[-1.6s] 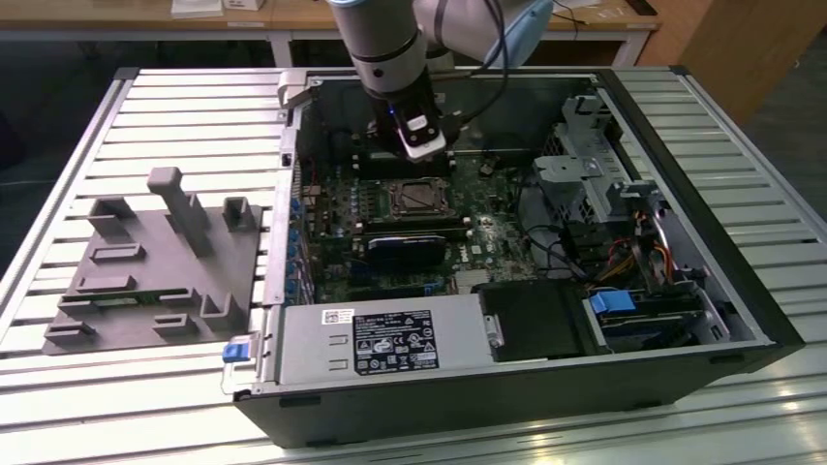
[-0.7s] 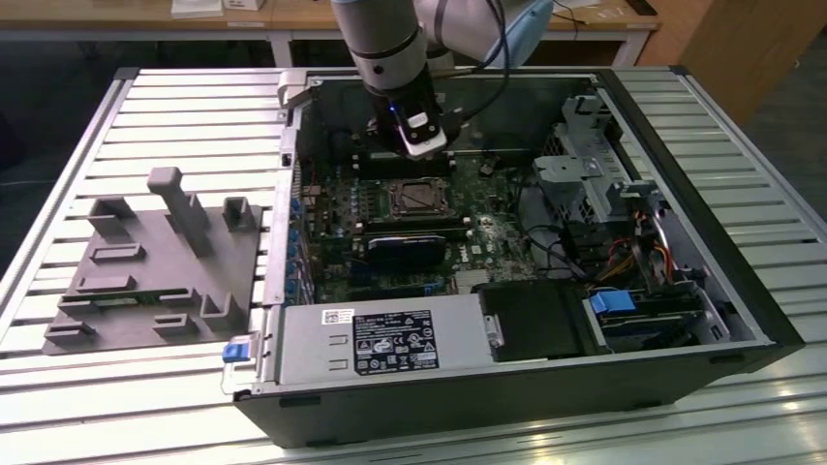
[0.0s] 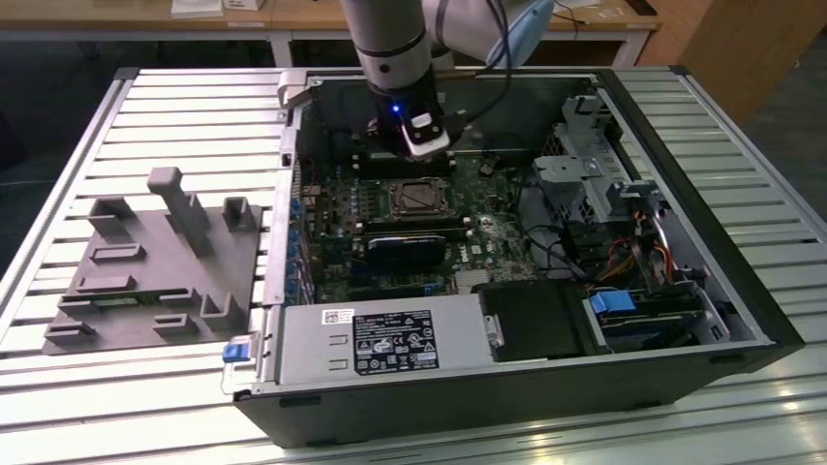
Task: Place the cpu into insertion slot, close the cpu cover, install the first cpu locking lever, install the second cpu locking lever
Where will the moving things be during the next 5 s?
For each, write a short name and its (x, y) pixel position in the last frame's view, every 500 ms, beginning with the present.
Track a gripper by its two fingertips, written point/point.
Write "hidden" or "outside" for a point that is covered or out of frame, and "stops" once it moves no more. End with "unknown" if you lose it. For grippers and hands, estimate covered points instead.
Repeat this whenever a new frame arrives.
gripper: (425, 170)/(425, 170) (423, 173)/(423, 173) (420, 176)/(420, 176) (416, 179)/(416, 179) (415, 182)/(415, 182) (416, 185)/(416, 185) (416, 188)/(416, 188) (416, 188)/(416, 188) (417, 184)/(417, 184) stops

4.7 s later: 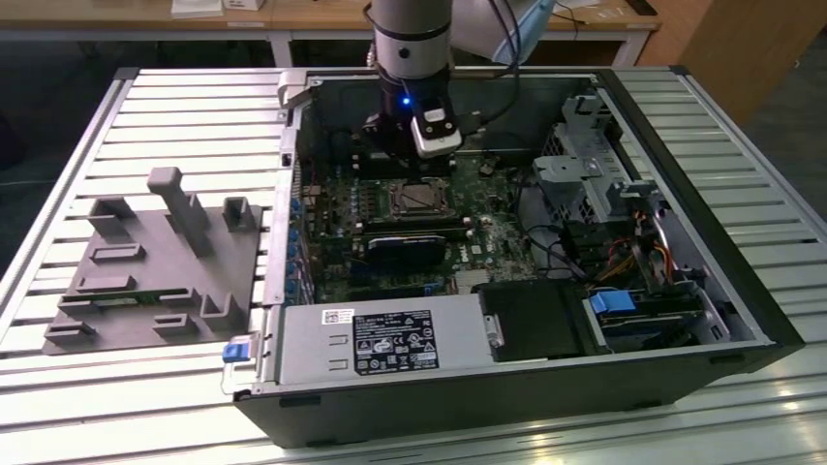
gripper: (418, 178)/(418, 178) (419, 178)/(419, 178) (420, 179)/(420, 179) (421, 180)/(421, 180) (421, 180)/(421, 180) (421, 182)/(421, 182) (421, 185)/(421, 185) (422, 187)/(422, 187) (422, 190)/(422, 190) (423, 193)/(423, 193) (423, 196)/(423, 196)

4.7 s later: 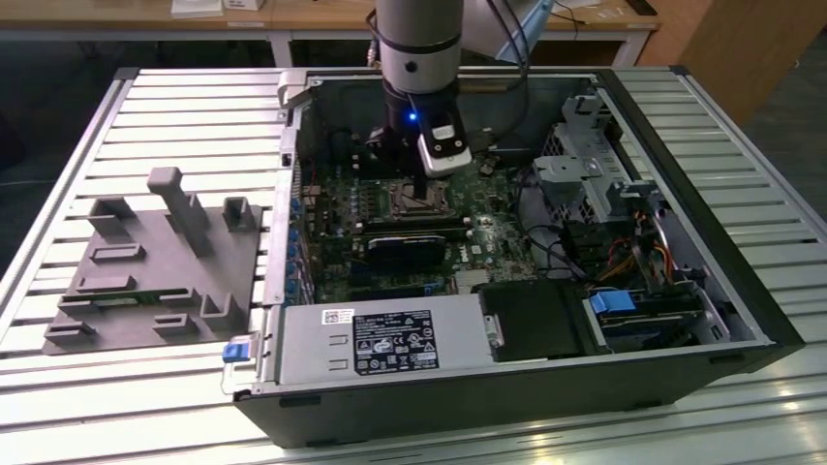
gripper: (423, 195)/(423, 195) (424, 198)/(423, 198) (423, 200)/(423, 200) (421, 201)/(420, 201) (418, 205)/(418, 205) (417, 205)/(416, 205) (416, 203)/(415, 203) (415, 206)/(415, 206) stops

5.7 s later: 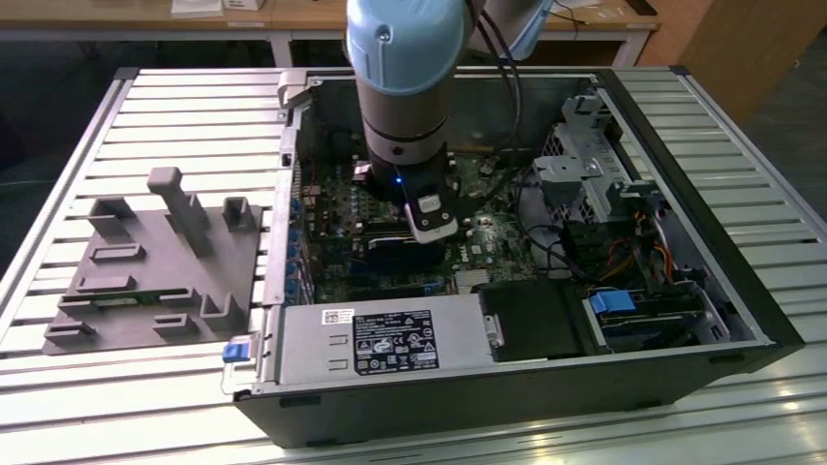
gripper: (408, 212)/(408, 212) (406, 214)/(406, 214) (402, 214)/(402, 214) (399, 215)/(399, 215) (399, 216)/(399, 216) (398, 216)/(397, 216) (396, 216)/(396, 216) stops

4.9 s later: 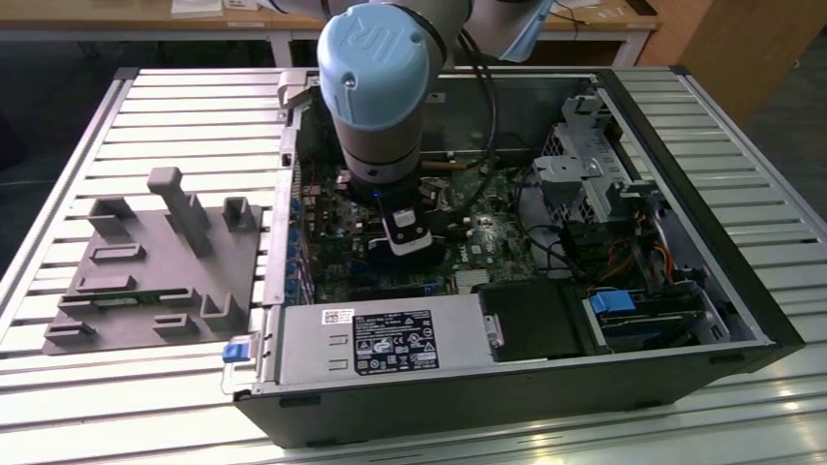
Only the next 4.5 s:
gripper: (391, 214)/(391, 214) (389, 214)/(389, 214) (388, 215)/(388, 215) (388, 216)/(388, 216) (388, 213)/(388, 213) (388, 209)/(388, 209) (388, 207)/(388, 207) (389, 207)/(389, 207) (399, 207)/(399, 206) (409, 207)/(408, 207)

